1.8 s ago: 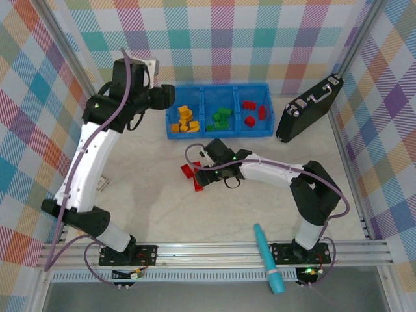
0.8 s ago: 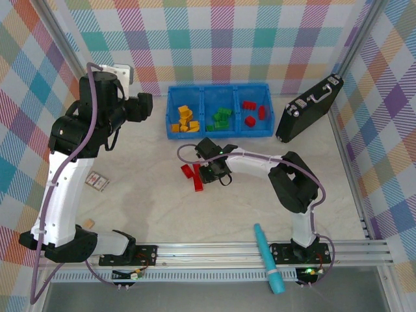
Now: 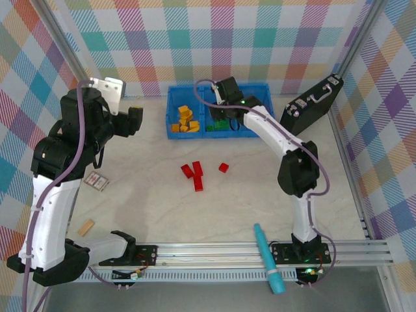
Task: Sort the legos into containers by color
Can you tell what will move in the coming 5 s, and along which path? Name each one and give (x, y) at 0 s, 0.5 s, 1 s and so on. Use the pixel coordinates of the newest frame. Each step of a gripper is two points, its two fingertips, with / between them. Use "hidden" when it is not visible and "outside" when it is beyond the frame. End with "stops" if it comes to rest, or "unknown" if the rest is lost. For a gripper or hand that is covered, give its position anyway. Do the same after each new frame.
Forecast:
robot's left gripper: (107, 102)/(135, 108) (108, 107)/(135, 115) (114, 108)/(141, 117) (115, 114)/(142, 123) (130, 119)/(157, 134) (130, 121)/(159, 138) (131, 123)/(159, 142) (130, 125)/(158, 144) (131, 125)/(159, 143) (136, 120)/(162, 139) (131, 114)/(158, 134)
robot's right gripper: (214, 111)/(221, 109) (215, 105)/(221, 103) (212, 107)/(224, 103) (210, 116)/(223, 112) (221, 147)/(236, 148) (217, 155)/(233, 159) (217, 166)/(232, 171) (222, 170)/(232, 173) (226, 168)/(232, 169) (244, 119)/(250, 120) (248, 104)/(255, 106)

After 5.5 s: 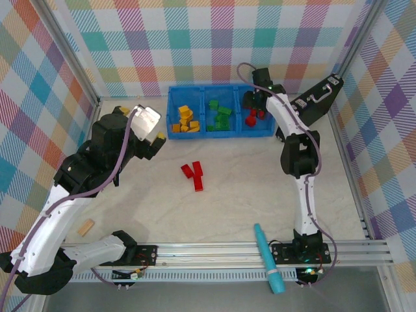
long red lego brick: (197, 168) (197, 168) (197, 168) (197, 169) (198, 169) (200, 170) (227, 158) (246, 125) (250, 121) stops
robot's left gripper: (130, 112)/(158, 132) (123, 115)/(153, 134) (120, 120)/(150, 139) (117, 120)/(149, 136) (130, 128)/(158, 149) (142, 126)/(168, 149) (157, 121)/(181, 143) (164, 113)/(188, 134) (172, 111)/(195, 132) (161, 116)/(185, 137) (154, 123)/(178, 145)
robot's right gripper: (246, 103)/(258, 105) (205, 129)/(221, 127) (188, 161)/(205, 158) (188, 165)/(205, 163) (191, 166)/(204, 164) (197, 167)/(203, 166) (223, 155)/(230, 154) (246, 120)/(253, 120) (247, 106)/(256, 107) (247, 108)/(261, 109) (208, 152)/(224, 153)

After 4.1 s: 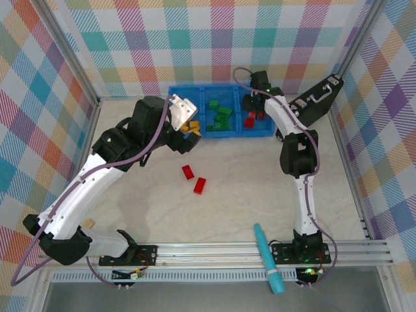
long red lego brick: (200, 185) (200, 185) (200, 185) (201, 186) (203, 187) (221, 182) (246, 149) hidden hidden hidden hidden
robot's left gripper: (172, 111)/(195, 132) (158, 117)/(182, 139) (154, 124)/(178, 146) (147, 126)/(173, 147) (149, 126)/(174, 147) (157, 123)/(182, 143) (162, 115)/(187, 135) (168, 111)/(191, 131) (168, 110)/(191, 130) (156, 107)/(181, 128) (141, 115)/(169, 136)
robot's right gripper: (246, 106)/(256, 106) (244, 111)/(257, 112) (201, 159)/(218, 160) (192, 175)/(209, 176) (197, 184)/(208, 185) (214, 190)/(220, 189) (251, 137)/(257, 136) (253, 113)/(259, 112) (251, 110)/(258, 110) (252, 112)/(263, 112) (232, 122)/(247, 120)

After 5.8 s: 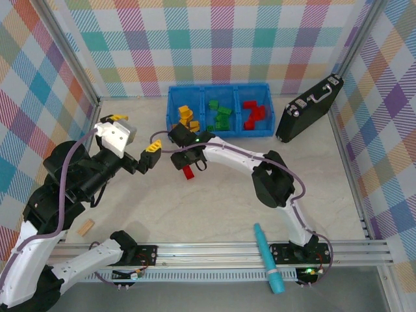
long red lego brick: (188, 172) (188, 172) (208, 170) (227, 167) hidden (254, 114) (261, 121) stops
robot's left gripper: (131, 118)/(160, 139) (135, 118)/(164, 138) (140, 117)/(169, 137) (150, 115)/(177, 135) (163, 111)/(188, 131) (166, 105)/(191, 123) (170, 104)/(195, 120) (172, 102)/(197, 117) (155, 132)/(180, 140) (128, 153)/(151, 151) (137, 158)/(158, 158)
robot's right gripper: (179, 162)/(192, 154) (180, 170)/(192, 163) (185, 175)/(194, 169) (209, 176)/(215, 172) (248, 154)/(255, 152) (249, 111)/(256, 110) (252, 109)/(260, 109) (252, 115)/(262, 114) (252, 112)/(274, 110) (253, 151)/(274, 148) (264, 161)/(286, 156)

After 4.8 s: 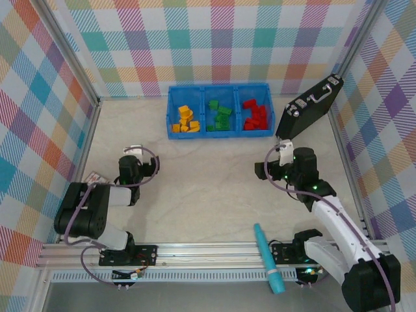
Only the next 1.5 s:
robot's right gripper: (258, 163)/(278, 158) (273, 166)/(296, 164) (269, 155)/(291, 152) (274, 150)/(295, 149)

